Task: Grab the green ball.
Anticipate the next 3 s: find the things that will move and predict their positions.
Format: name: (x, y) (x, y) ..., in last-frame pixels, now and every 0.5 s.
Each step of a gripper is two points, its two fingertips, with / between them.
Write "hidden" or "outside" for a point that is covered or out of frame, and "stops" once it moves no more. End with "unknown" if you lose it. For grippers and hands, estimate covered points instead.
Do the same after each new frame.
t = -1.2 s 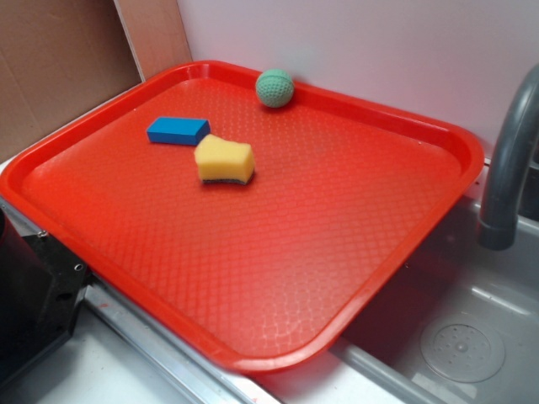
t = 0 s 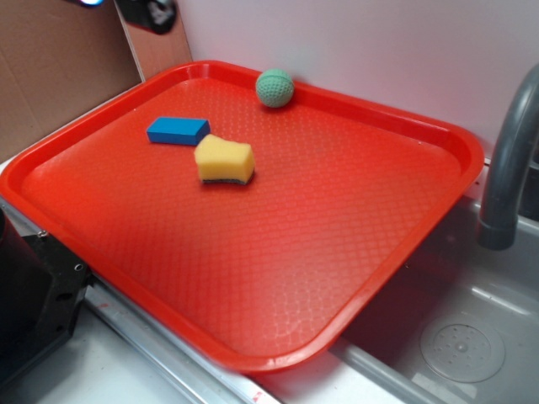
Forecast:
green dimpled ball: (275, 88) (275, 88) (275, 88) (275, 88) (269, 91) (228, 61) (171, 44)
robot's right gripper: (92, 6)/(149, 24) (192, 33)/(240, 45) (244, 63)/(287, 73) (261, 89)/(301, 104) (262, 94)/(288, 103) (237, 58)/(261, 65) (170, 47)/(194, 53)

